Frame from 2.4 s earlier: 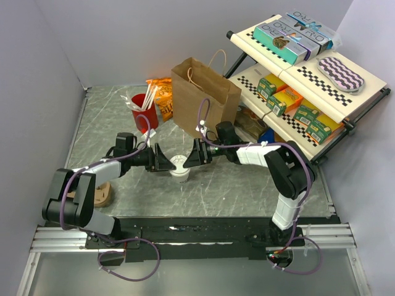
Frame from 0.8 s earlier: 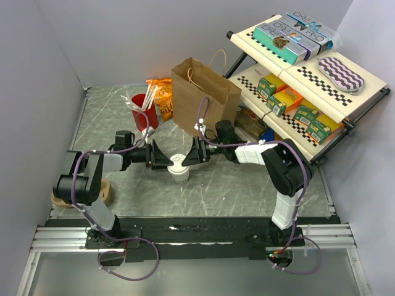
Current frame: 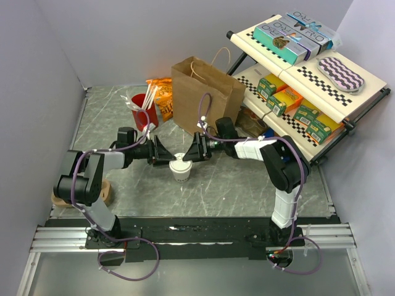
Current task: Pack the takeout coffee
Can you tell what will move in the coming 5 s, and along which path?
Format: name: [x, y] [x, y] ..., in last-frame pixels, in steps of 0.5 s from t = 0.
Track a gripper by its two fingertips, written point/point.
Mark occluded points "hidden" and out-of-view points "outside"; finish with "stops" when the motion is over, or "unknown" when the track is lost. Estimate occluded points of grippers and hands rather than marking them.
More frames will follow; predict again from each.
white lidded coffee cup: [181, 168] [180, 168] [180, 168] [180, 168] [179, 168] [172, 166] [151, 158] [131, 156] [124, 156] [119, 157] [118, 157]
robot's left gripper: [172, 163]/[176, 159] [171, 162]/[175, 159] [163, 154]/[171, 156] [157, 162]/[165, 176] [158, 159]/[166, 174] [133, 141]/[148, 155] [112, 128]/[133, 140] [104, 133]/[127, 144] [97, 137]/[122, 149] [84, 142]/[112, 152] [84, 158]/[98, 177]
robot's right gripper: [183, 159]/[189, 161] [183, 159]/[189, 160] [186, 157]/[194, 152] [195, 171]/[198, 155] [188, 179]/[188, 161] [177, 178]/[177, 162] [155, 169]/[158, 154] [134, 168]/[138, 153] [119, 168]/[124, 152] [139, 179]/[143, 162] [176, 157]/[180, 138]

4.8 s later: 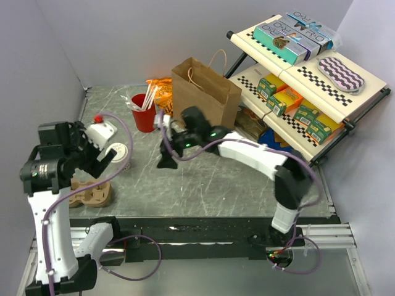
brown pulp cup carrier: [88, 191] [88, 191] [88, 191] [88, 191] [88, 191] [88, 191] [87, 188] [88, 182] [95, 164] [110, 150] [125, 148]
robot's left gripper: [83, 144]/[105, 162] [74, 167]/[84, 182] [70, 177]/[71, 191] [77, 184]/[77, 195] [84, 185]/[83, 196] [84, 188]/[83, 195] [81, 183]/[81, 189] [80, 176]/[83, 183] [92, 155]/[96, 160] [107, 145]/[112, 149] [123, 144]/[126, 149]
robot's right gripper: [157, 167]/[160, 148] [184, 158]/[189, 141] [186, 161]/[193, 145] [189, 165]/[195, 149] [189, 166]/[196, 150] [189, 166]/[196, 150] [190, 166]/[196, 150] [187, 153]/[194, 136] [202, 78]/[218, 61] [214, 76]/[230, 63] [215, 81]/[227, 71]

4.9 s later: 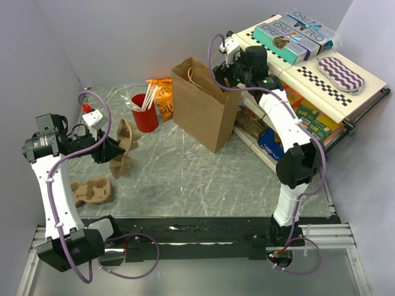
brown paper bag: [206, 104] [205, 105] [200, 107] [191, 117] [188, 128] [190, 133] [192, 136] [191, 137] [190, 139] [192, 145] [193, 149]
brown pulp cup carrier: [124, 148] [128, 148] [125, 139] [130, 121] [144, 102] [175, 113] [186, 117] [188, 124] [191, 135] [199, 149] hidden
robot's left gripper: [121, 145]/[125, 150] [125, 144]/[128, 149] [122, 139]/[126, 145] [118, 126]/[122, 133] [126, 93]/[131, 102] [172, 111]/[175, 121] [181, 111]/[183, 121] [184, 122]/[185, 131] [185, 127]/[185, 135] [192, 136]/[191, 144] [193, 141]/[192, 149]
robot's right gripper: [215, 80]/[229, 68] [217, 78]/[219, 75] [210, 85]/[210, 85] [200, 93]/[200, 93] [194, 106]/[194, 106] [196, 110]/[196, 110] [197, 114]/[197, 114] [197, 114]/[197, 114] [198, 116]/[198, 116] [195, 122]/[195, 122] [196, 133]/[196, 133]

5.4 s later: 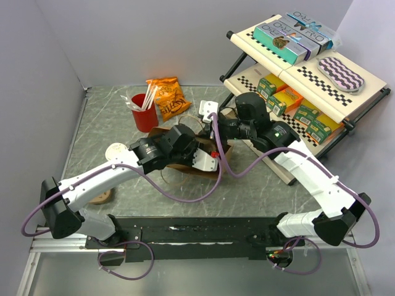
brown paper bag: [193, 152] [194, 153] [194, 154] [194, 153] [195, 154] [196, 155] [197, 153] [201, 152] [204, 150] [206, 148] [205, 146]
brown pulp cup carrier: [88, 192] [88, 192] [88, 192] [86, 193] [84, 193] [80, 194] stops
robot's left gripper: [189, 146]/[188, 153] [191, 145]/[190, 152] [194, 147]/[192, 154] [193, 144]/[191, 151] [196, 148]/[195, 155] [201, 154]/[200, 160] [200, 143]/[199, 150] [201, 142]/[200, 148] [205, 141]/[205, 147] [205, 137]/[205, 144] [204, 135]/[204, 141]
robot's right gripper: [199, 134]/[199, 134] [200, 139]/[200, 139] [202, 142]/[202, 142] [202, 142]/[202, 142] [204, 142]/[204, 142] [201, 138]/[201, 138] [203, 136]/[203, 136] [206, 137]/[206, 137] [210, 138]/[210, 138] [212, 135]/[212, 135] [212, 131]/[212, 131]

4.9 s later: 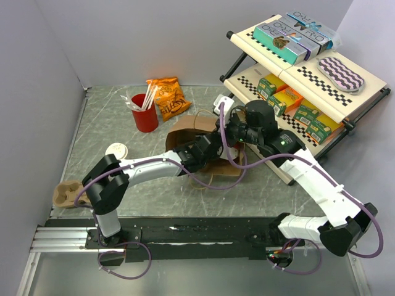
brown paper bag: [205, 146] [205, 145] [205, 145] [205, 147] [205, 151] [208, 148] [209, 146] [211, 143] [211, 141] [212, 142] [216, 145]
brown pulp cup carrier: [77, 194] [77, 194] [77, 194] [77, 194] [77, 194] [77, 194] [77, 194] [77, 194] [77, 194] [80, 193] [86, 193]
robot's left gripper: [204, 135]/[204, 141] [201, 141]/[201, 147] [201, 133]/[201, 139] [200, 138]/[201, 144] [202, 145]/[203, 151] [204, 143]/[204, 149] [205, 137]/[206, 149] [205, 133]/[208, 150] [213, 132]/[216, 153] [216, 128]/[220, 151] [210, 91]/[217, 115]
robot's right gripper: [212, 132]/[212, 132] [206, 131]/[206, 131] [209, 129]/[209, 129] [212, 129]/[212, 129] [209, 136]/[215, 129] [208, 140]/[217, 130] [210, 138]/[219, 129] [209, 132]/[218, 123] [215, 113]/[225, 105] [220, 105]/[224, 102] [220, 104]/[223, 102]

